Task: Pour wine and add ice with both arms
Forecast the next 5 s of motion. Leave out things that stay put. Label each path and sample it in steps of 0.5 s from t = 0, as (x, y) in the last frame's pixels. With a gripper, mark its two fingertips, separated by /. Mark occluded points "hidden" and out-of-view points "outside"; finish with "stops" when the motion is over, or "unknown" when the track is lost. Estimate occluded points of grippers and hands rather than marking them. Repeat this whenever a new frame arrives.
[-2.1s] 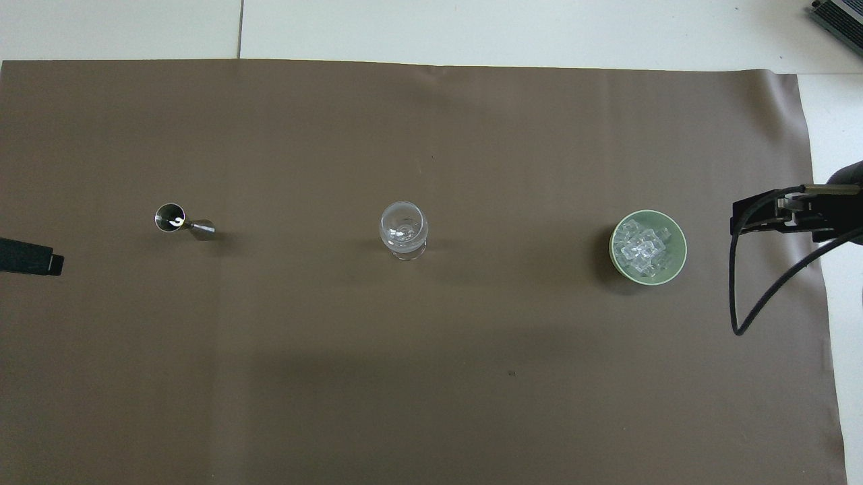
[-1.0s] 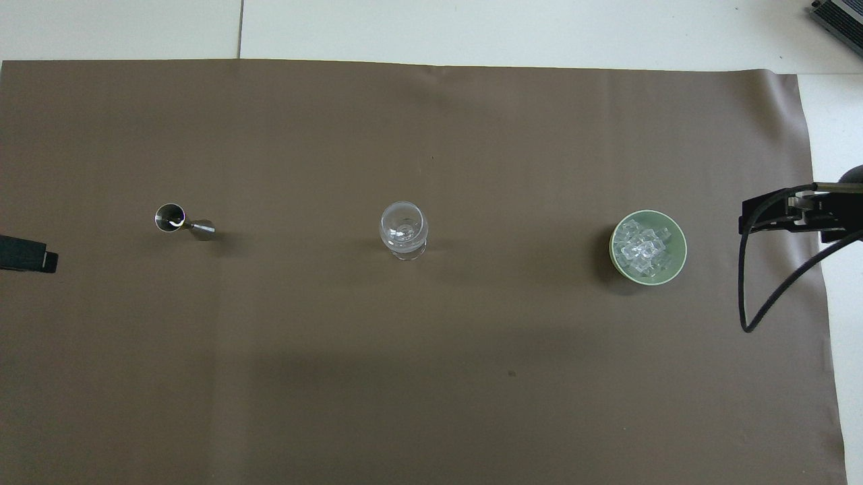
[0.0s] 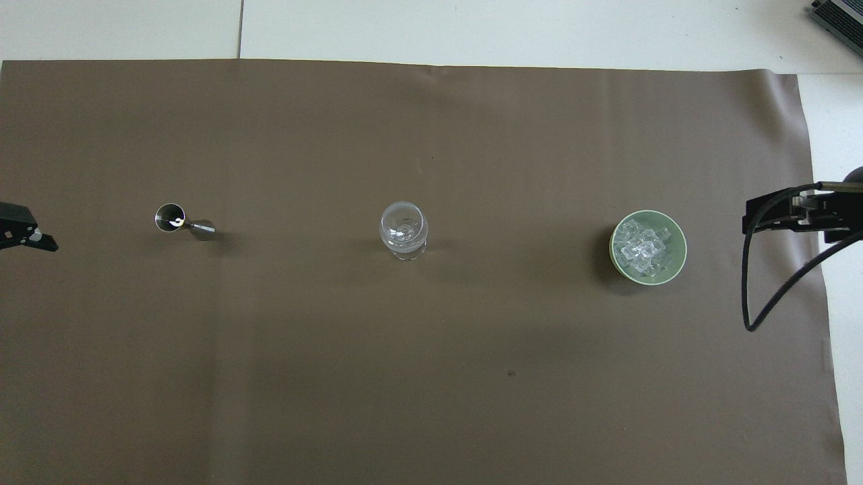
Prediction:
robot's left gripper: (46, 242)/outside (61, 237)/(18, 290) (44, 232)/(22, 294) (65, 225)/(54, 285) (79, 201)/(80, 256) (94, 199)/(107, 248) (125, 197)/(142, 241) (134, 192)/(153, 235) (165, 193)/(183, 236) (159, 186)/(179, 230) (154, 190)/(176, 234)

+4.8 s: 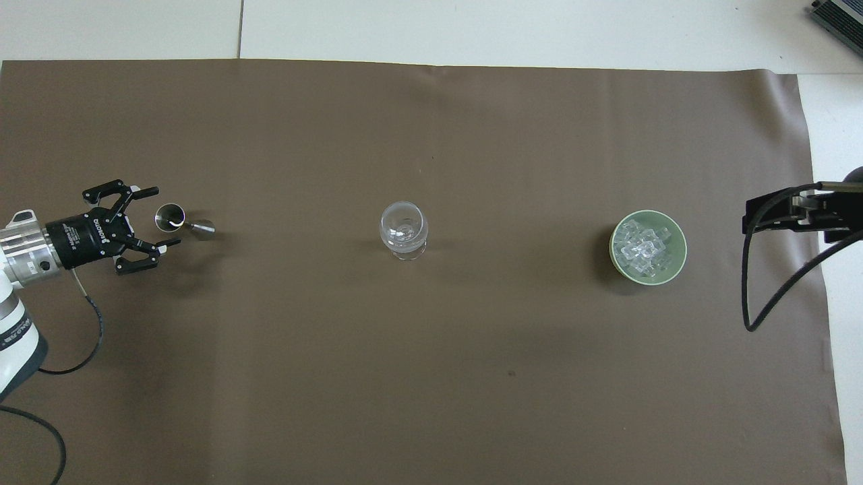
robot's left gripper: (156, 188)/(177, 233) (148, 190)/(172, 232) (166, 192)/(188, 236) (180, 193)/(200, 237) (189, 198)/(204, 233) (192, 202)/(204, 229) (193, 204)/(204, 228) (192, 206)/(202, 228) (191, 211)/(197, 223) stops

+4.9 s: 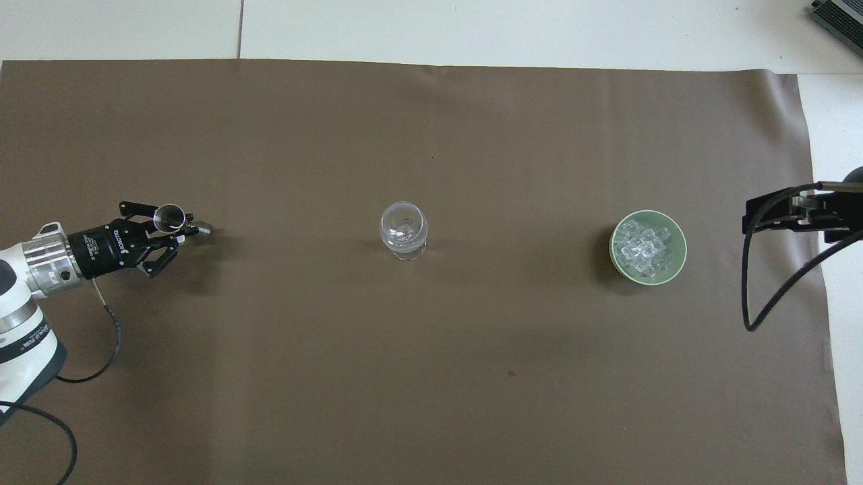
steel jigger: (182, 224) (181, 208) (241, 196) (288, 196) (324, 200) (332, 208) (334, 208) (347, 212) (350, 218) stops
robot's left gripper: (190, 214)/(195, 224) (190, 200)/(195, 210) (249, 187)/(253, 198) (319, 193)/(323, 205) (332, 190)/(336, 204) (336, 202)/(339, 216) (332, 202)/(336, 215) (346, 210)/(351, 222) (346, 216)/(350, 229) stops

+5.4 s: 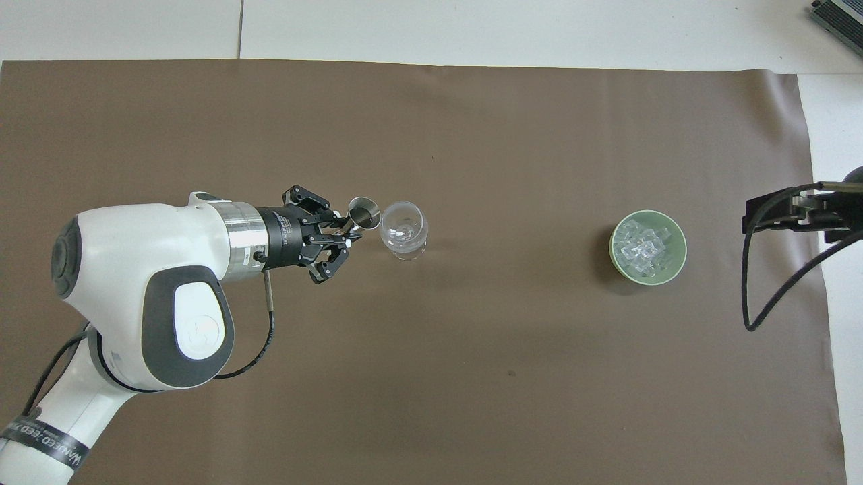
steel jigger: (359, 218) (367, 225) (369, 226) (373, 229) (376, 233) (378, 231) (376, 226) stops

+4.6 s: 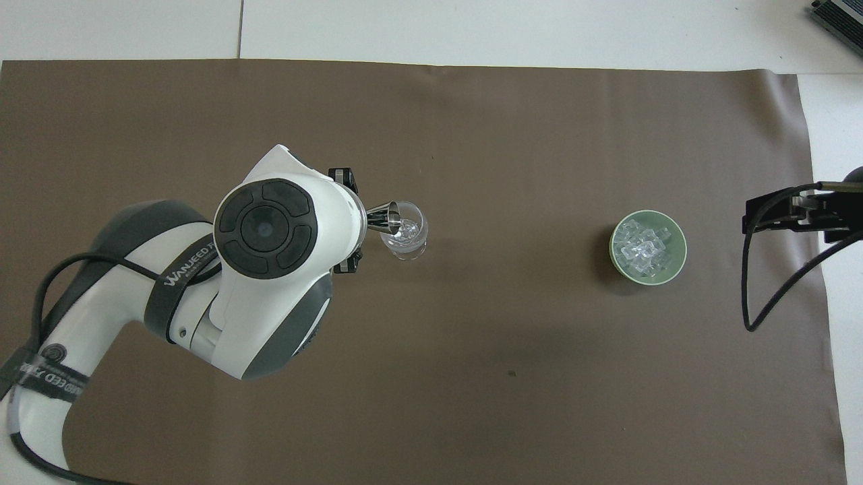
steel jigger: (376, 220) (376, 222) (378, 222) (379, 219) (379, 220) (385, 224) (389, 226) (389, 225) (382, 219) (345, 211) (286, 205)
robot's left gripper: (354, 209)/(354, 223) (351, 212)/(352, 226) (353, 211)/(353, 225) (352, 204)/(352, 218) (351, 205)/(350, 219) (356, 208)/(356, 222) (360, 211)/(359, 225) (361, 209)/(359, 223) (357, 206)/(356, 220) (327, 197)/(329, 212) (269, 202)/(270, 217)
robot's right gripper: (826, 233)/(749, 225) (826, 233)/(749, 225) (826, 233)/(749, 225) (826, 233)/(749, 225) (826, 233)/(749, 225) (826, 233)/(749, 225) (826, 233)/(749, 225) (826, 233)/(749, 225) (825, 233)/(747, 225) (824, 227)/(747, 220) (803, 222)/(730, 219)

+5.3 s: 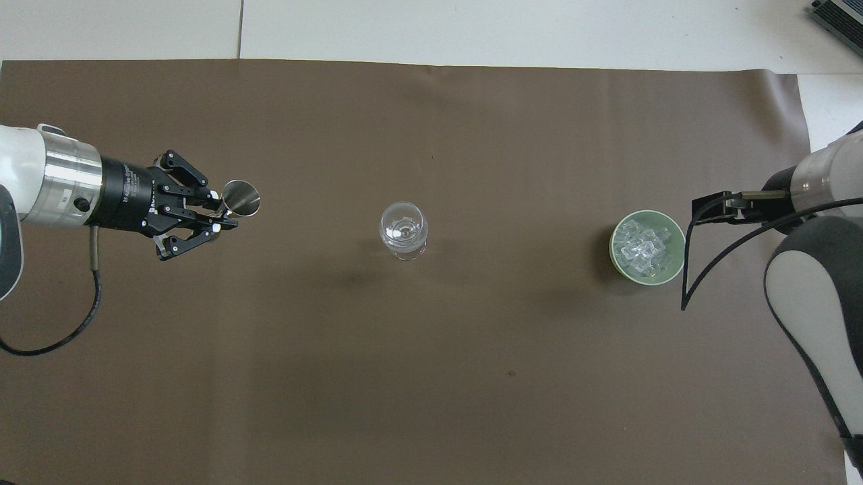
steel jigger: (235, 203) (205, 230) (191, 238) (173, 228) (160, 221) (161, 221) (182, 236) (192, 250) stops
clear ice cube: (638, 252) (638, 252) (638, 252) (638, 252) (638, 252) (638, 252) (637, 251) (640, 246) (643, 228) (598, 203) (523, 189)
robot's left gripper: (230, 206)/(231, 220) (210, 227)/(211, 241) (204, 232)/(205, 246) (186, 219)/(189, 231) (173, 215)/(177, 226) (170, 209)/(175, 220) (190, 222)/(196, 233) (203, 240)/(208, 251) (199, 238)/(208, 256) (184, 232)/(202, 277) (144, 242)/(144, 293)
robot's right gripper: (761, 219)/(696, 217) (713, 220)/(659, 221) (699, 224)/(650, 226) (691, 224)/(642, 227) (681, 229)/(632, 233) (672, 236)/(627, 241) (659, 246)/(636, 248) (655, 247)/(640, 249) (665, 230)/(649, 231) (623, 199)/(605, 196) (506, 194)/(488, 186)

